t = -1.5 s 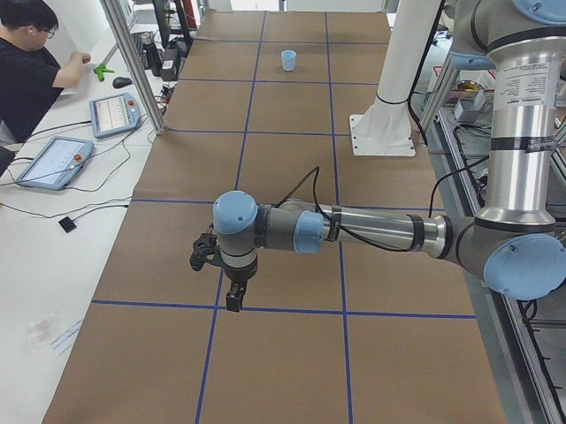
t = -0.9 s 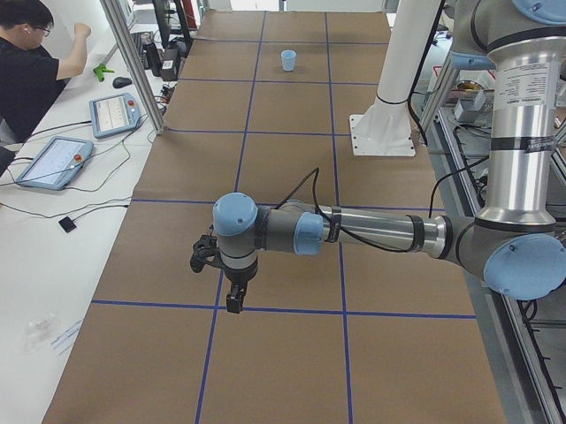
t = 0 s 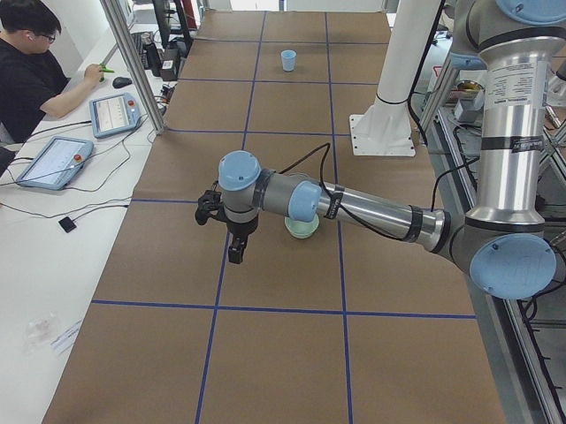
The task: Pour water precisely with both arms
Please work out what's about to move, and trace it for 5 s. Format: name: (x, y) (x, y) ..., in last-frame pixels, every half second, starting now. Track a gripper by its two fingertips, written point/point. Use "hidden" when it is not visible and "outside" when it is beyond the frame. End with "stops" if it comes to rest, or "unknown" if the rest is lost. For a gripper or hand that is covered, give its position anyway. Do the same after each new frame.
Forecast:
light green bowl: (302, 224) (302, 224) (302, 224) (302, 224) (302, 223) (303, 221) (294, 191) (279, 141) (272, 127) (269, 127) (265, 127)
robot's left gripper: (238, 261)/(249, 233) (266, 239)/(269, 213) (291, 241)/(292, 218) (300, 246)/(301, 224) (303, 245)/(304, 227) (304, 236)/(304, 235) (302, 212)/(302, 211) (280, 153)/(280, 152) (276, 125)/(275, 125) (270, 129)/(270, 129) (269, 136)/(269, 135)

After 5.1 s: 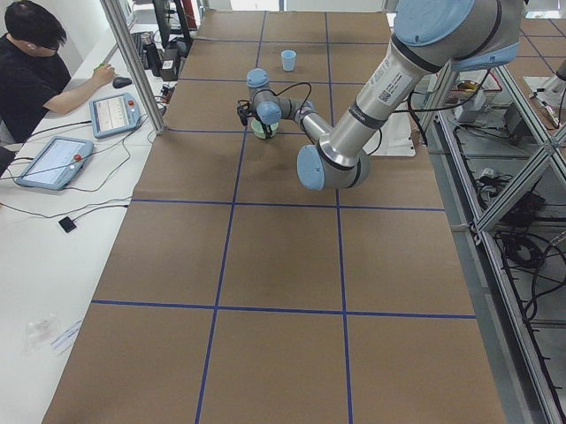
robot's left gripper: (268, 136)/(267, 134) (254, 127)/(249, 111) (251, 132)/(246, 113) (255, 143)/(250, 124) (256, 148)/(251, 129) (256, 160)/(253, 141) (254, 178)/(254, 158) (254, 181)/(255, 161) stops
robot's right gripper: outside outside outside outside (292, 10)/(295, 2) (295, 28)/(299, 18) (300, 41)/(303, 31) (303, 53)/(306, 42) (302, 58)/(304, 49) (301, 61)/(302, 51) (300, 65)/(301, 54)

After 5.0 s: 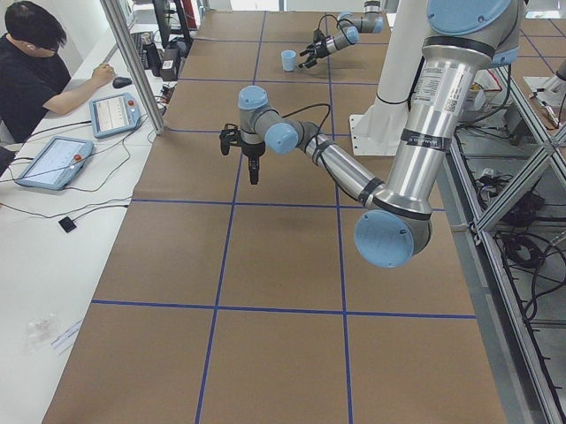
light blue cup: (288, 60) (288, 60) (287, 59) (287, 59) (287, 59) (283, 58) (274, 56) (264, 54) (258, 55) (266, 71) (269, 81)
robot's left gripper: (254, 184)/(254, 164) (254, 183)/(254, 164) (253, 185)/(253, 166) (253, 186)/(253, 167) (253, 185)/(253, 167) (253, 185)/(253, 166) (253, 182)/(253, 163) (253, 181)/(253, 162) (253, 179)/(252, 160) (249, 178)/(250, 159) (237, 189)/(241, 169)
robot's right gripper: (300, 65)/(301, 54) (296, 64)/(297, 53) (292, 65)/(293, 54) (289, 67)/(290, 55) (287, 65)/(288, 53) (281, 66)/(283, 56) (274, 61)/(275, 53) (264, 59)/(263, 51) (257, 65)/(254, 58) (270, 82)/(263, 76) (280, 98)/(272, 92)

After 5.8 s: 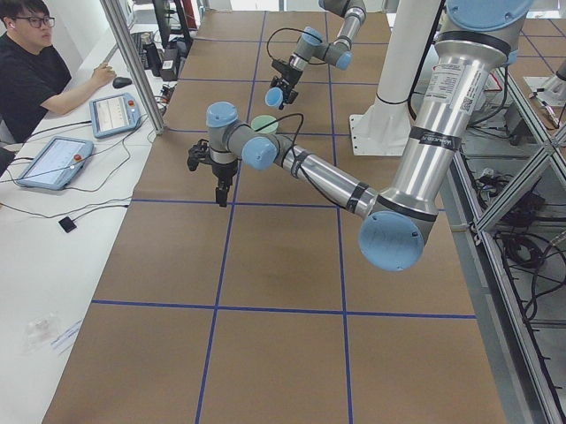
light blue cup: (275, 97) (274, 100) (273, 102) (272, 105) (271, 107) (270, 109) (268, 108) (265, 103) (261, 97) (262, 79) (267, 56)
robot's right gripper: (280, 108)/(271, 100) (281, 108)/(272, 100) (280, 111)/(271, 103) (281, 112)/(272, 104) (281, 113)/(271, 105) (280, 116)/(270, 107) (280, 115)/(270, 106) (277, 118)/(267, 110) (270, 113)/(261, 105) (261, 90)/(254, 83) (261, 66)/(256, 59)

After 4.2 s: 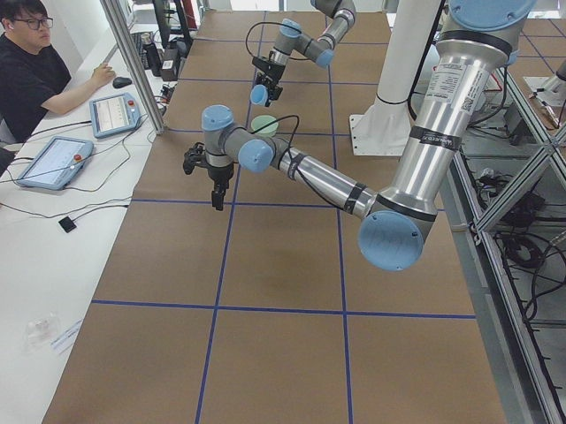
light blue cup: (259, 95) (264, 71) (268, 47) (273, 30) (280, 30) (286, 30) (290, 35) (294, 40) (297, 44) stops
robot's left gripper: (220, 209)/(226, 189) (220, 206)/(226, 186) (222, 203)/(227, 183) (225, 200)/(228, 180) (229, 194)/(232, 173) stops
robot's right gripper: (266, 105)/(258, 98) (259, 80)/(253, 74) (265, 56)/(260, 49) (275, 36)/(272, 29) (280, 33)/(278, 26) (286, 38)/(283, 32) (293, 44)/(288, 39) (297, 49)/(291, 44) (299, 52)/(293, 47) stops

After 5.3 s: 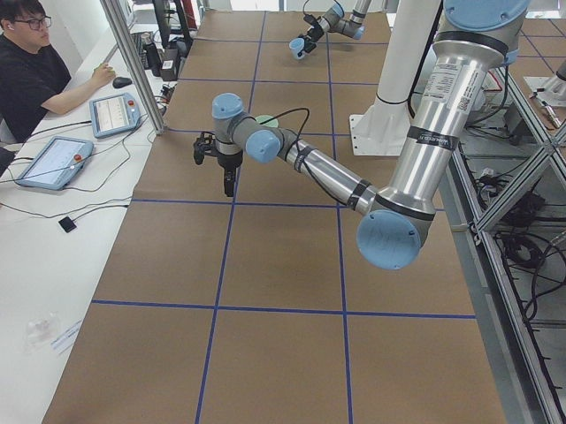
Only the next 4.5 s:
robot's left gripper: (230, 196)/(233, 176) (230, 196)/(233, 175) (230, 196)/(233, 176) (230, 196)/(233, 176) (230, 196)/(233, 176) (231, 195)/(233, 175) (230, 193)/(232, 173) (232, 173)/(234, 153) (261, 135)/(259, 117) (272, 130)/(270, 114)
robot's right gripper: (299, 54)/(294, 50) (299, 54)/(293, 49) (300, 53)/(293, 48) (301, 52)/(293, 46) (302, 48)/(294, 42) (301, 37)/(292, 31) (276, 17)/(268, 12) (258, 6)/(255, 1) (266, 15)/(266, 7) (276, 15)/(276, 7)

